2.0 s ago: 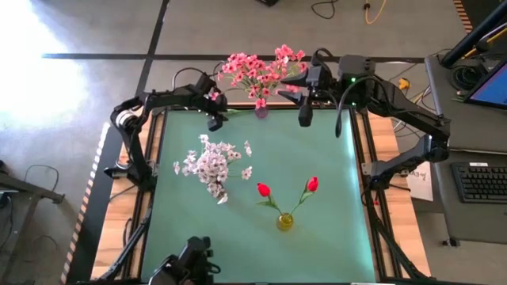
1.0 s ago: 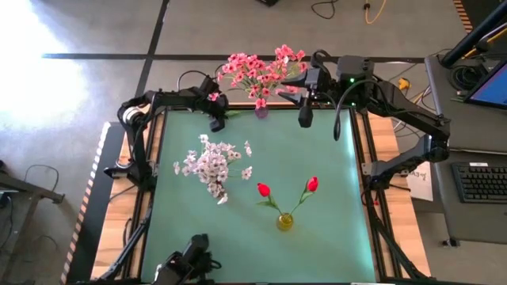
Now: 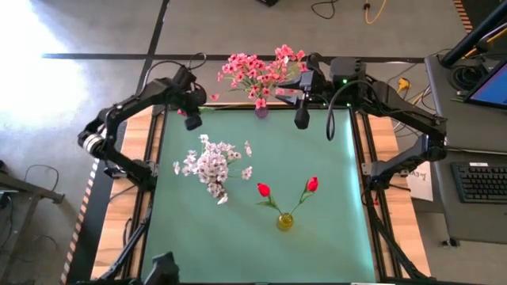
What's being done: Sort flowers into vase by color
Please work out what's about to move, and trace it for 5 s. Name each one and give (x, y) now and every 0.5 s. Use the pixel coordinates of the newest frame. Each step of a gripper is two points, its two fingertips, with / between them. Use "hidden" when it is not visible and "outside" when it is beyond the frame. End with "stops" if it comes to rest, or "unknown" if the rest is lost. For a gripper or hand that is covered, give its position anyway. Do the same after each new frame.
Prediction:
red tulip: (204, 111) (192, 114) (188, 113) (200, 122) (230, 133) (241, 133) (253, 132) (260, 113) (287, 98) (319, 116) (335, 130)
robot's left gripper: (200, 113)/(200, 113) (191, 115)/(191, 115) (182, 114)/(182, 114) (193, 123)/(193, 123) (218, 132)/(218, 132) (240, 132)/(240, 132) (241, 131)/(240, 132) (234, 116)/(232, 127) (220, 135)/(218, 147) (215, 153)/(217, 162) (232, 170)/(235, 179)
robot's right gripper: (275, 96)/(277, 87) (273, 96)/(275, 87) (272, 94)/(275, 86) (267, 104)/(268, 96) (264, 126)/(264, 113) (259, 139)/(258, 127) (255, 140)/(255, 136) (262, 125)/(262, 125) (288, 113)/(288, 113) (316, 127)/(316, 127) (336, 139)/(336, 139)

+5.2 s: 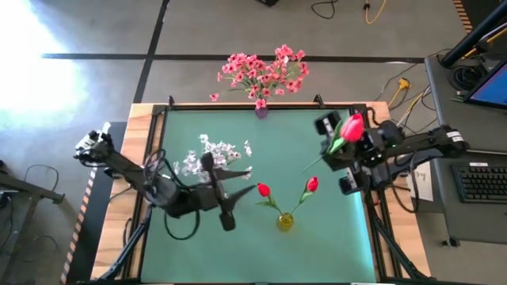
red tulip: (341, 136) (331, 172) (340, 197) (331, 195) (324, 192) (326, 183) (324, 181) (315, 187) (306, 193) (301, 198) (299, 199)
robot's left gripper: (249, 173)/(253, 183) (280, 168)/(288, 190) (296, 182)/(299, 200) (296, 197)/(296, 197) (289, 203)/(289, 203) (284, 199)/(284, 199) (280, 200)/(281, 208) (260, 213)/(261, 231) (243, 257)/(237, 272) (236, 271)/(230, 282) (223, 263)/(218, 274)
robot's right gripper: (325, 152)/(325, 152) (314, 183)/(314, 183) (316, 201)/(316, 200) (310, 209)/(310, 209) (307, 204)/(306, 202) (302, 205)/(298, 198) (300, 191)/(300, 191) (300, 203)/(300, 203) (290, 208)/(290, 208) (290, 213)/(290, 213) (287, 211)/(287, 211)

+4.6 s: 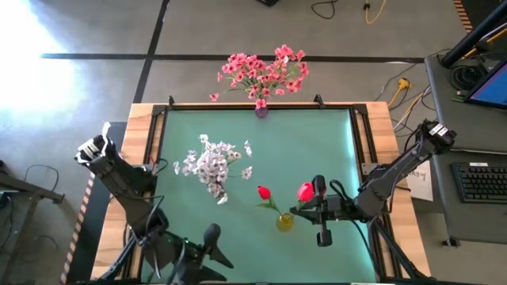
red tulip: (302, 199) (299, 199) (296, 196) (299, 199) (300, 201) (297, 202) (295, 202) (294, 202) (293, 201) (286, 200) (274, 203)
robot's left gripper: (233, 269)/(228, 280) (222, 262)/(216, 272) (225, 252)/(221, 263) (225, 252)/(221, 263) (226, 252)/(222, 263) (226, 252)/(222, 263) (228, 249)/(224, 260) (229, 247)/(225, 258) stops
robot's right gripper: (290, 212)/(290, 212) (286, 207)/(286, 207) (284, 203)/(284, 203) (285, 204)/(285, 204) (287, 210)/(287, 209) (287, 210)/(287, 210) (286, 208)/(286, 208) (286, 209)/(286, 209) (285, 208)/(285, 208) (282, 209)/(283, 206) (283, 212)/(285, 202)

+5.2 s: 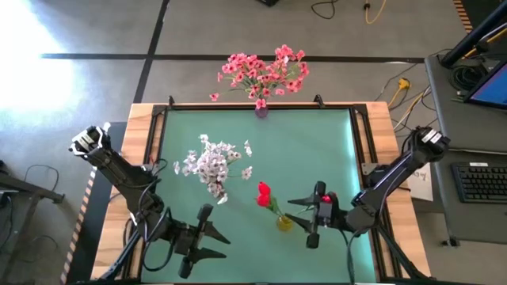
robot's left gripper: (230, 245)/(227, 256) (226, 254)/(221, 265) (210, 264)/(203, 273) (194, 238)/(190, 244) (181, 181)/(181, 184) (168, 149)/(168, 151) (161, 137)/(161, 140) (167, 144)/(167, 147) (160, 121)/(161, 122) (165, 127)/(166, 128) (168, 131)/(168, 132)
robot's right gripper: (285, 214)/(287, 203) (292, 229)/(290, 216) (303, 232)/(301, 218) (334, 208)/(331, 193) (333, 165)/(333, 154) (326, 149)/(326, 145) (309, 130)/(309, 128) (305, 129)/(305, 128) (304, 134)/(304, 133) (312, 139)/(312, 138) (324, 132)/(324, 131)

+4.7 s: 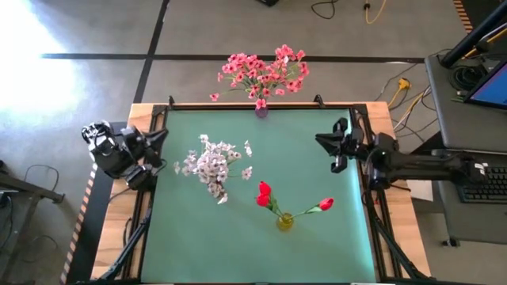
robot's left gripper: (167, 130)/(168, 131) (168, 131)/(169, 132) (169, 133)/(170, 134) (178, 145)/(179, 146) (181, 148)/(182, 149) stops
robot's right gripper: (315, 136)/(315, 135) (327, 134)/(327, 133) (330, 139)/(330, 138) (326, 141)/(326, 140) stops

